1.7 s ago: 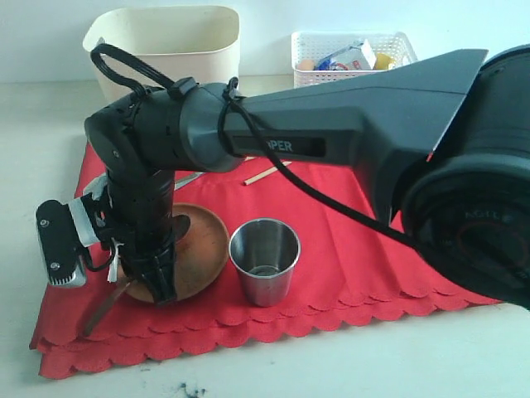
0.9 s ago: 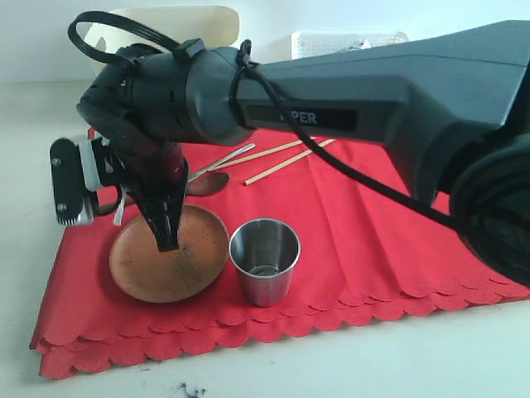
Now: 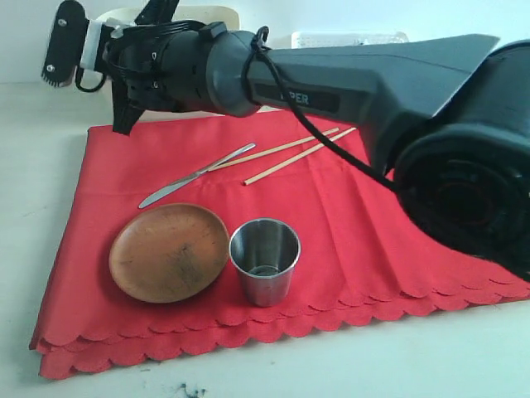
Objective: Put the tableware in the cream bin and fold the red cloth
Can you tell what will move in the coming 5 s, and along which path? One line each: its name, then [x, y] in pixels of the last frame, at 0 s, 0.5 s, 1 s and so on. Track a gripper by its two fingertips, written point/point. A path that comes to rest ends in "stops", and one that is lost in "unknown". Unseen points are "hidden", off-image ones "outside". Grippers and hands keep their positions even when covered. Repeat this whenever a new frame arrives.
robot's right gripper: [130, 58]/[132, 53] [140, 14]/[144, 7] [138, 35]/[175, 1] [160, 25]/[161, 25] [143, 36]/[143, 36] [127, 29]/[127, 29] [224, 97]/[224, 96] [334, 160]/[334, 160] [332, 140]/[332, 140] [329, 152]/[329, 151] [302, 151]/[302, 151]

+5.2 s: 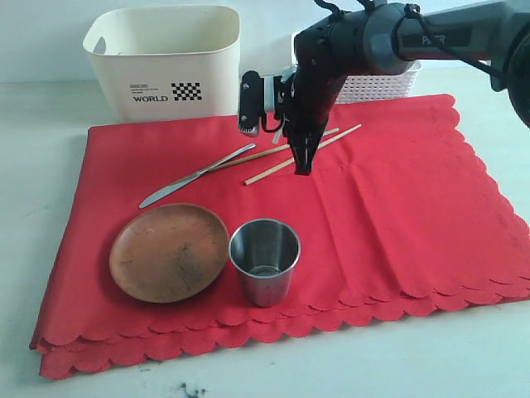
wooden chopstick: [303, 154] [303, 154] [303, 154] [303, 153] [303, 148] [302, 144] [298, 140] [266, 53] [247, 23] [238, 28] [241, 43]
wooden chopstick: [272, 150] [272, 150] [272, 150] [272, 150] [272, 149] [272, 148] [267, 145] [245, 139] stops
robot's right gripper: [294, 143]/[294, 143] [282, 138]/[282, 138] [294, 150]/[293, 120] [299, 151]/[297, 123] [298, 162]/[292, 134] [298, 153]/[295, 141] [290, 144]/[289, 141] [260, 58]/[260, 54] [231, 21]/[232, 17] [225, 29]/[225, 24] [222, 43]/[223, 39]

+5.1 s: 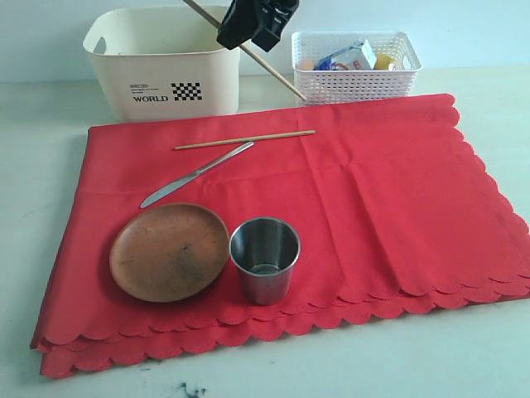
wooden chopstick: [241, 46] [142, 65] [157, 22] hidden hidden hidden hidden hidden hidden hidden hidden
robot's right gripper: [223, 43]/[224, 39] [112, 44]/[113, 39] outside outside outside outside [268, 106]/[282, 88] [276, 152]/[284, 133] [266, 144]/[273, 124] [269, 139]/[269, 136] [274, 136]/[275, 134]

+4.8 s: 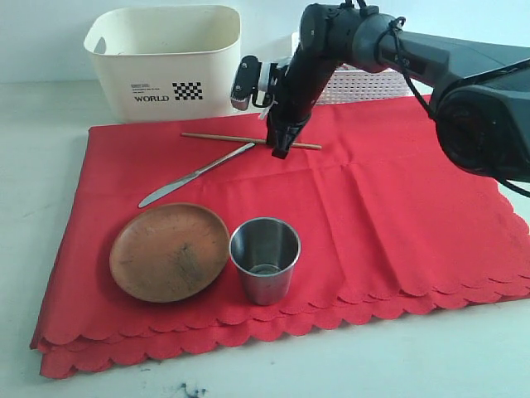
wooden chopstick: [252, 140] [258, 126] [232, 71] [123, 64] [118, 7] hidden [137, 60] hidden hidden hidden hidden
robot's right gripper: [272, 144]/[272, 142] [278, 126]/[279, 124] [257, 76]/[258, 73] [124, 57]/[125, 54] outside outside outside [83, 8]/outside [156, 98]/[166, 87] [164, 112]/[171, 104] [189, 175]/[212, 150]

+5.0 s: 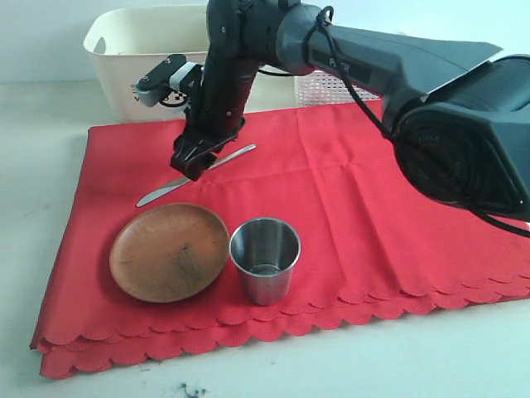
robot's right gripper: [189, 175]/[212, 150] [189, 185]/[202, 152] [213, 185]/[213, 185] [196, 152]/[196, 152] [198, 174]/[197, 169] [192, 186]/[190, 159] [202, 185]/[201, 165] [208, 191]/[208, 181] [203, 159]/[203, 158] [197, 139]/[197, 138] [230, 165]/[231, 165]

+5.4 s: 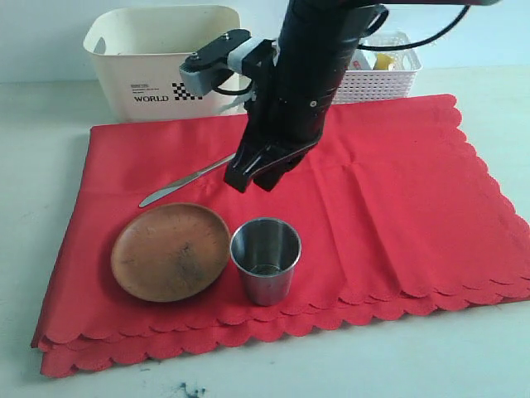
stainless steel cup: [266, 260] [266, 260] [263, 257] [231, 171] [182, 62] [149, 9] [139, 10] [129, 11] [100, 1] [125, 26] [137, 50]
robot's right gripper: [260, 186]/[261, 185] [251, 237]/[285, 210] [263, 238]/[278, 224] [255, 179]/[256, 177] [192, 9]/[195, 8] outside outside [147, 2]/[150, 2] outside outside outside

